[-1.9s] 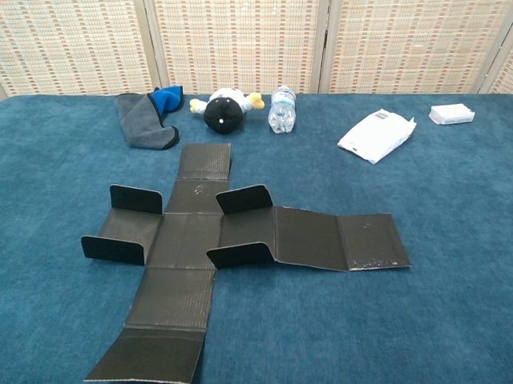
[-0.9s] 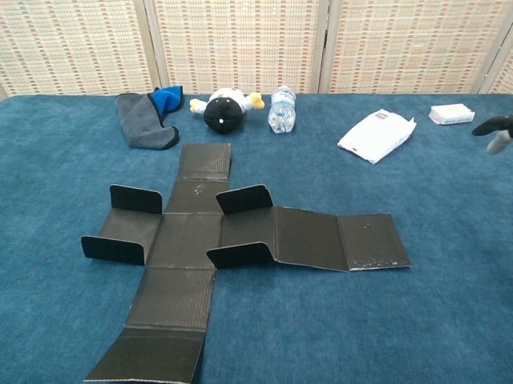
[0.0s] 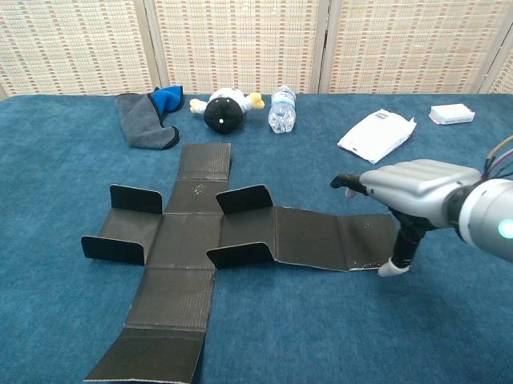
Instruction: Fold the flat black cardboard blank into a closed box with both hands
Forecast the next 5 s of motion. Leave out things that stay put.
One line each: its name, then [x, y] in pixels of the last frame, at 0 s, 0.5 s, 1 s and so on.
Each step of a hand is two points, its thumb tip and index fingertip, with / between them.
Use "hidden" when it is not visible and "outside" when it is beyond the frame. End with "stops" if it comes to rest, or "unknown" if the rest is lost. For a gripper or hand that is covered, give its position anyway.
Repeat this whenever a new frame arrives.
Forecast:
black cardboard box blank: [216, 256] [216, 256] [216, 256] [216, 256] [217, 256] [214, 257] [199, 252] [201, 246] [208, 243] [212, 244] [213, 243]
left robot hand: outside outside outside outside outside outside outside outside [54, 214]/[95, 137] [76, 226]/[123, 155] [80, 230]/[129, 162]
right robot hand: [380, 273]/[332, 185] [340, 274]/[299, 192] [326, 276]/[289, 197] [322, 276]/[285, 199] [316, 276]/[281, 201] [310, 275]/[278, 206] [292, 264]/[262, 196] [290, 254]/[261, 186] [297, 250]/[265, 184] [300, 249]/[268, 184] [301, 248]/[268, 183]

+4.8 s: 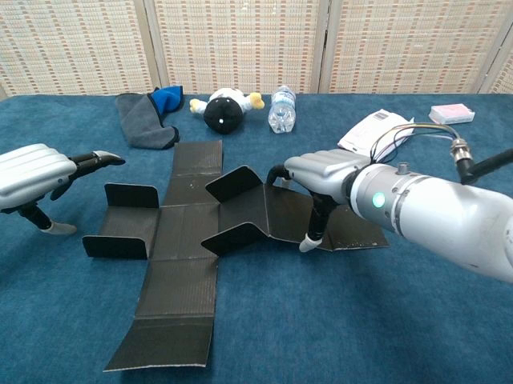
black cardboard box blank: [213, 244] [212, 242] [211, 242] [214, 238] [213, 235] [212, 230] [210, 228] [203, 230] [195, 231] [190, 229] [187, 227]
left robot hand: [75, 230]/[124, 162] [87, 231]/[136, 162] [93, 232]/[139, 164] [102, 230]/[152, 153] [118, 222]/[159, 136] [135, 224]/[162, 139] [135, 232]/[159, 147] [130, 236]/[156, 154] [127, 243]/[158, 163] [130, 248]/[159, 172] [134, 253]/[156, 181]
right robot hand: [302, 250]/[269, 184] [298, 247]/[266, 181] [297, 247]/[265, 181] [293, 244]/[261, 178] [293, 231]/[252, 168] [287, 217]/[232, 163] [276, 207]/[210, 163] [261, 205]/[185, 166] [251, 198]/[168, 166] [245, 195]/[160, 167] [240, 194]/[154, 168]

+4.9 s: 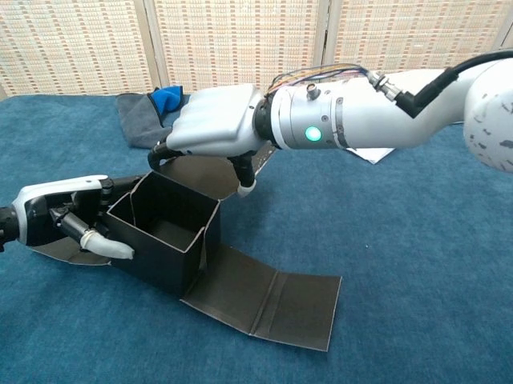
black cardboard box blank: [188, 228] [187, 223] [186, 222] [163, 201] [142, 156] [150, 134] [153, 133] [159, 145] [164, 161] [173, 178] [176, 187]
left robot hand: [133, 254]/[155, 179] [139, 253]/[160, 190] [138, 254]/[156, 194] [117, 227]/[131, 176] [94, 179]/[106, 136] [102, 151]/[114, 115] [111, 143]/[125, 111] [120, 161]/[137, 121] [132, 182]/[148, 135] [143, 208]/[157, 152] [143, 226]/[160, 164]
right robot hand: [240, 194]/[154, 168] [236, 198]/[154, 169] [236, 193]/[151, 154] [262, 166]/[179, 81] [327, 154]/[265, 55] [320, 159]/[268, 54] [277, 156]/[224, 36] [246, 153]/[192, 27] [227, 163]/[169, 43] [224, 194]/[158, 100] [217, 220]/[149, 146]

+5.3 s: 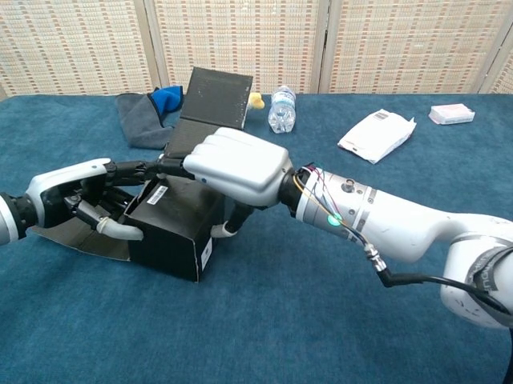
black cardboard box blank: [175, 193] [176, 196] [182, 198] [188, 196] [190, 199] [191, 199] [204, 192] [223, 183] [217, 182] [200, 184] [187, 190]
left robot hand: [142, 235]/[161, 170] [142, 237]/[163, 171] [143, 237]/[171, 169] [145, 234]/[172, 174] [147, 235]/[174, 177] [148, 236]/[175, 178] [151, 236]/[174, 177] [154, 235]/[172, 175] [150, 235]/[172, 177] [140, 240]/[168, 183] [126, 247]/[155, 187]
right robot hand: [212, 232]/[145, 169] [212, 231]/[152, 182] [212, 238]/[159, 192] [213, 240]/[165, 201] [214, 237]/[166, 202] [216, 237]/[176, 208] [219, 239]/[184, 210] [222, 241]/[189, 210] [224, 233]/[190, 202] [229, 221]/[184, 189] [229, 217]/[169, 186]

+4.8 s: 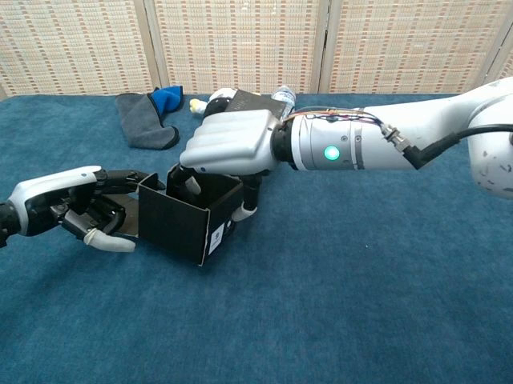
black cardboard box blank: [192, 190] [180, 191] [183, 194] [183, 194] [183, 194] [183, 194] [178, 192] [176, 183] [174, 179] [175, 169] [204, 126]
left robot hand: [134, 247]/[163, 187] [115, 247]/[143, 186] [105, 235]/[129, 162] [112, 234]/[135, 158] [107, 228]/[129, 152] [101, 224]/[123, 148] [92, 221]/[114, 146] [91, 221]/[114, 148] [91, 221]/[113, 148] [83, 211]/[100, 138] [56, 164]/[50, 93]
right robot hand: [232, 218]/[175, 186] [224, 216]/[160, 186] [246, 222]/[191, 140] [278, 246]/[268, 151] [236, 262]/[247, 176] [199, 265]/[233, 188] [183, 261]/[223, 185] [201, 241]/[231, 166] [204, 240]/[228, 169] [205, 227]/[228, 167] [227, 183]/[256, 132]

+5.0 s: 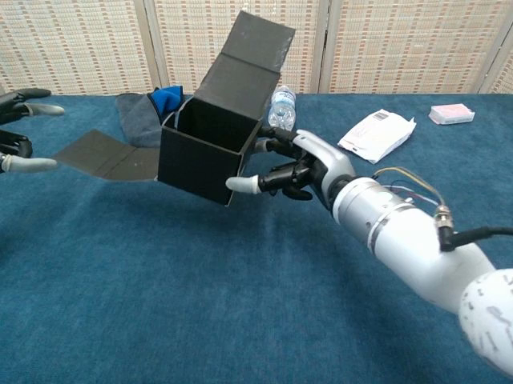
black cardboard box blank: [204, 126] [231, 103] [205, 112] [191, 124] [183, 127] [184, 135] [185, 163] [187, 174] [188, 181] stops
left robot hand: [56, 164]/[50, 93] [48, 162]/[35, 89] [99, 134]/[79, 50] [109, 122]/[87, 34] [97, 118]/[75, 26] [100, 119]/[93, 32] [110, 165]/[127, 94] [122, 183]/[131, 131] [130, 194]/[140, 160] [137, 198]/[153, 183] [141, 201]/[160, 193]
right robot hand: [227, 183]/[256, 132] [261, 142]/[282, 122] [238, 152]/[260, 135] [227, 168]/[248, 140] [219, 173]/[241, 141] [217, 183]/[238, 145] [216, 212]/[236, 162] [212, 228]/[230, 171] [212, 237]/[228, 177] [213, 241]/[229, 181] [213, 243]/[229, 183]

